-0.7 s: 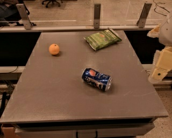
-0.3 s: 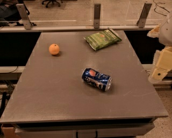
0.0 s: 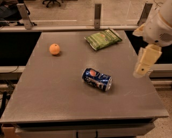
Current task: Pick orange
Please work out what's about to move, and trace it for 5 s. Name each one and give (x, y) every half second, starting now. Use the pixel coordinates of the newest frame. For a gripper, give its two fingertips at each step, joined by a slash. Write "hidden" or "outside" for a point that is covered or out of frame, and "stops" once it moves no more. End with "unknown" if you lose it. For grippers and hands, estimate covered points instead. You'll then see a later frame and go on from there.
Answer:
orange: (54, 49) (54, 49) (54, 49) (54, 49) (54, 49) (54, 49) (54, 49) (54, 49) (54, 49) (52, 49) (50, 46)
robot gripper: (137, 76)/(134, 33) (107, 66)/(105, 29) (91, 61)/(90, 26) (83, 59)/(83, 24) (73, 60)/(73, 27) (61, 62)/(62, 31) (52, 64)/(56, 36) (50, 64)/(56, 38) (49, 62)/(55, 41) (47, 57)/(50, 45) (45, 52)/(48, 42)

